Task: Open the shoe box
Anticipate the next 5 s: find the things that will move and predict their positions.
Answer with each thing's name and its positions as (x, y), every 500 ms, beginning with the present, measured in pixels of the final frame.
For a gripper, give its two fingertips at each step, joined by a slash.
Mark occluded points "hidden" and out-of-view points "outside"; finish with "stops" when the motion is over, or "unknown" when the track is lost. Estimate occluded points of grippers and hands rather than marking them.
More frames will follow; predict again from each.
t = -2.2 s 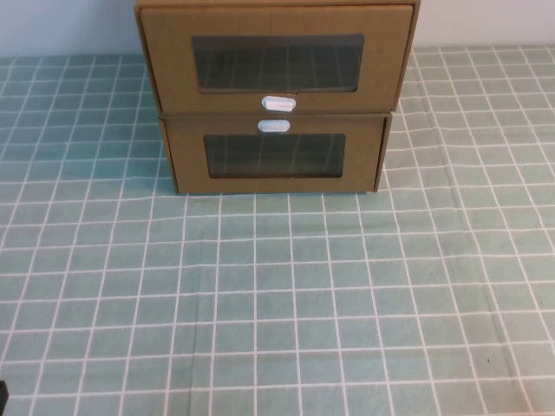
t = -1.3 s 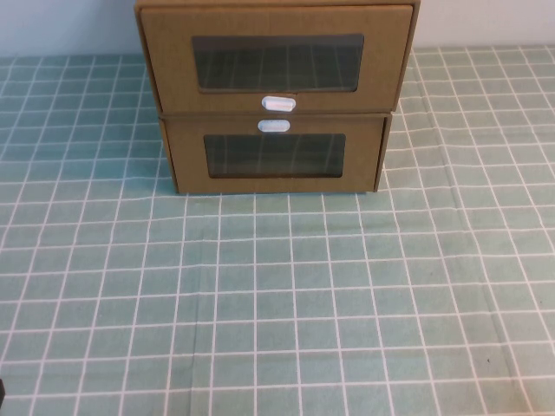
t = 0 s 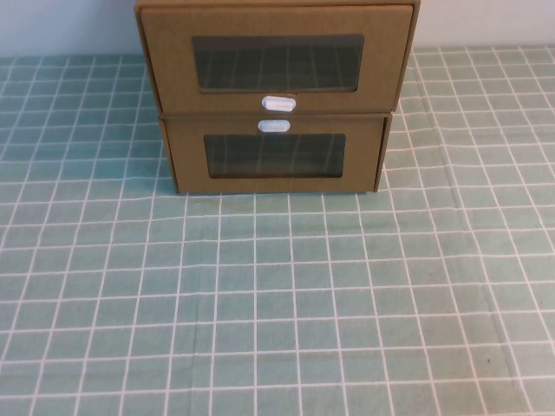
brown cardboard shoe box drawer: (277, 60) (277, 60) (277, 60) (277, 60) (277, 60) (279, 65) (281, 71) stops
right gripper: outside outside outside outside (389, 50)/(390, 36) (354, 108)/(358, 86) (310, 180)/(318, 149) (296, 153)/(308, 125) (287, 143)/(307, 115) (282, 140)/(299, 112) (280, 130)/(293, 109)

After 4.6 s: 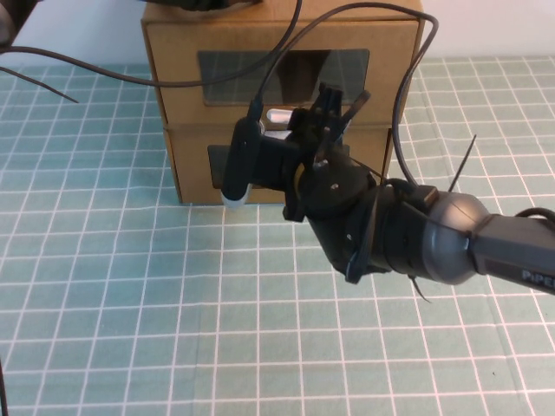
brown cardboard shoe box drawer: (281, 72) (281, 70) (281, 71) (282, 90) (282, 104) (281, 107) stops
left gripper: (258, 0)/(252, 3) (258, 0)/(252, 3) (258, 0)/(252, 3) outside outside outside outside outside outside outside (2, 246)/(8, 259)
right gripper: (282, 139)/(297, 112) (280, 128)/(292, 109) (280, 125)/(290, 111) (282, 165)/(292, 152) (284, 201)/(294, 188) (277, 227)/(290, 198) (252, 192)/(263, 150) outside outside (468, 266)/(472, 248) outside

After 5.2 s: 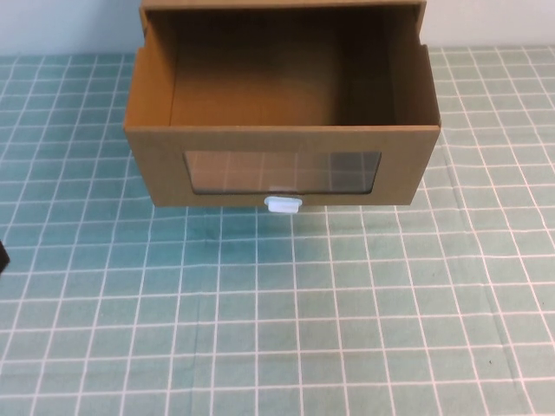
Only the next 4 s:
left gripper: (2, 246)/(8, 259) (4, 247)/(14, 266) outside outside (12, 381)/(24, 384) stops

